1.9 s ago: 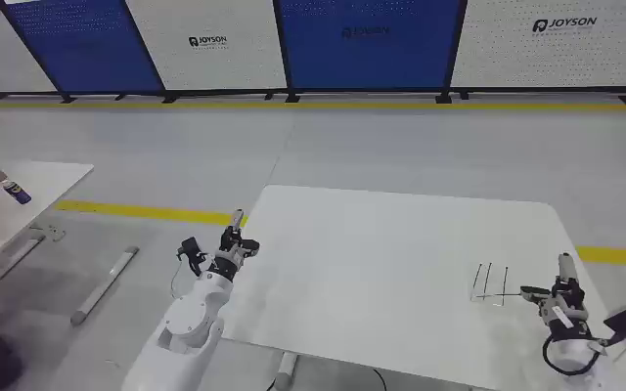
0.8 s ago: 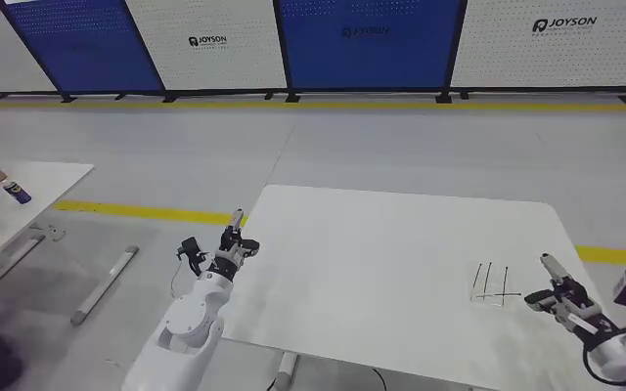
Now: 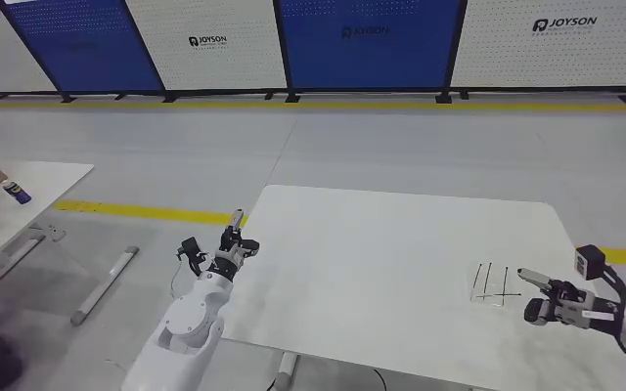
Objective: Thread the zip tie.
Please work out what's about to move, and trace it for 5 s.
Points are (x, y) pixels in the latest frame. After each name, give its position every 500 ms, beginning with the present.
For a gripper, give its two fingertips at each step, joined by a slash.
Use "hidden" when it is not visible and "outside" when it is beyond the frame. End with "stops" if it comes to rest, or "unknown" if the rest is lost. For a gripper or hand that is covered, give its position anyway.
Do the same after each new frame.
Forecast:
robot's right gripper: (520, 271)/(524, 311) (538, 277)/(535, 309) (526, 285)/(534, 316) (531, 273)/(537, 303) (518, 266)/(532, 296) (511, 269)/(531, 298) (505, 275)/(527, 299) (503, 277)/(525, 302) (506, 283)/(521, 301) (507, 286)/(519, 302) (510, 289)/(517, 298)

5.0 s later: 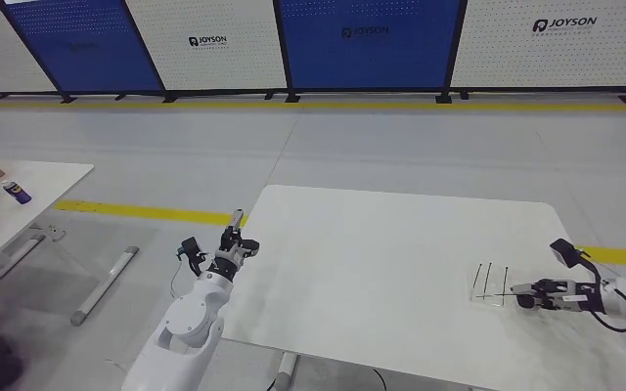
black zip tie: (499, 295) (496, 294) (507, 272) (471, 268) (449, 262) (425, 253) (410, 248) (393, 246) (374, 247) (369, 249) (369, 249)
robot's left gripper: (252, 240)/(239, 207) (252, 240)/(240, 207) (252, 240)/(240, 207) (252, 240)/(240, 207) (252, 240)/(240, 207) (285, 246)/(274, 211) (312, 256)/(307, 220) (358, 277)/(364, 244) (363, 271)/(365, 236) (365, 265)/(370, 231) (377, 264)/(373, 225)
robot's right gripper: (510, 289)/(517, 298) (513, 294)/(513, 294) (522, 268)/(522, 269) (502, 275)/(502, 276) (460, 256)/(460, 256) (448, 243)/(448, 243) (427, 248)/(427, 248) (393, 245)/(393, 245) (387, 248)/(387, 248) stops

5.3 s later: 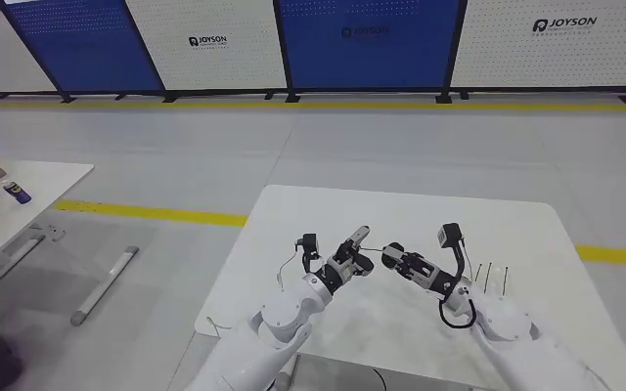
black zip tie: (369, 249) (369, 249) (369, 249) (369, 249) (369, 249) (364, 251) (360, 252) stops
robot's left gripper: (368, 259)/(367, 224) (373, 248)/(373, 235) (373, 242)/(373, 242) (374, 253)/(373, 236) (374, 244)/(374, 244) (362, 241)/(362, 241) (360, 249)/(360, 249) (361, 248)/(361, 248) (362, 240)/(362, 240) (361, 241)/(361, 241) (363, 255)/(363, 255)
robot's right gripper: (382, 249)/(382, 249) (382, 249)/(382, 249) (382, 249)/(382, 249) (382, 249)/(382, 249) (382, 249)/(382, 249) (402, 240)/(400, 255) (423, 239)/(421, 264) (411, 265)/(428, 279) (413, 259)/(429, 274) stops

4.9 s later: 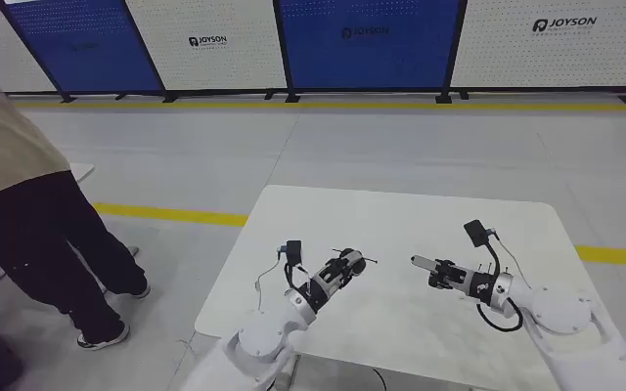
black zip tie: (355, 255) (359, 241) (346, 232) (356, 247) (365, 262) (371, 272) stops
robot's left gripper: (362, 250)/(362, 250) (366, 236)/(366, 236) (353, 224)/(353, 224) (368, 255)/(368, 254) (377, 267)/(377, 266) stops
robot's right gripper: (413, 259)/(429, 274) (413, 259)/(429, 274) (413, 259)/(429, 274) (413, 259)/(429, 274) (413, 259)/(429, 274) (450, 254)/(485, 266) (459, 248)/(504, 261) (471, 253)/(526, 267) (457, 263)/(510, 275) (455, 259)/(506, 271) (457, 265)/(503, 276)

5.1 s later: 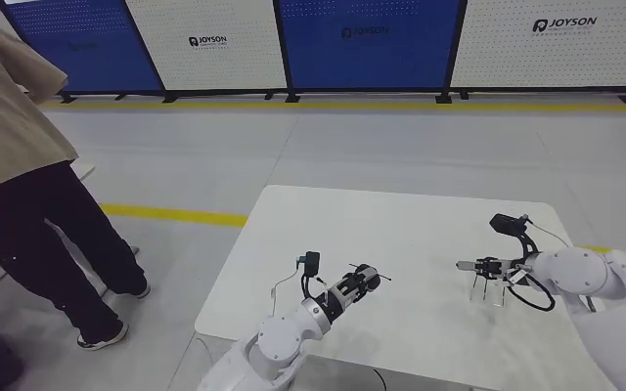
black zip tie: (487, 281) (487, 281) (487, 281) (487, 281) (487, 281) (487, 281) (486, 281) (485, 274) (484, 268) (483, 261) (473, 253)
robot's right gripper: (457, 265)/(503, 276) (461, 264)/(506, 276) (473, 273)/(497, 280) (478, 274)/(501, 283) (478, 277)/(498, 285) (478, 279)/(491, 284) (477, 278)/(489, 283) (484, 275)/(485, 276) (488, 252)/(489, 252) (478, 258)/(479, 258) (455, 238)/(455, 238)

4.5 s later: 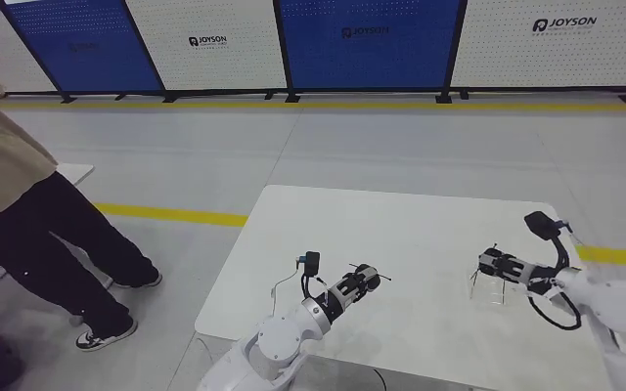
black zip tie: (371, 272) (371, 272) (371, 272) (370, 268) (370, 263) (372, 262) (375, 262) stops
black zip tie: (483, 261) (473, 253) (464, 246) (457, 243) (452, 244) (442, 247) (431, 251) (421, 254) (416, 253) stops
robot's left gripper: (377, 267)/(377, 266) (377, 267)/(377, 266) (377, 267)/(377, 266) (377, 267)/(377, 266) (374, 258)/(374, 258) (381, 261)/(381, 260) (383, 257)/(383, 257) (381, 252)/(381, 252) stops
robot's right gripper: (478, 258)/(479, 258) (455, 238)/(455, 238) (455, 238)/(455, 238) (455, 238)/(455, 238) (453, 237)/(454, 237) (438, 243)/(438, 243) (423, 247)/(424, 247) (417, 248)/(417, 248) (413, 247)/(413, 247) stops

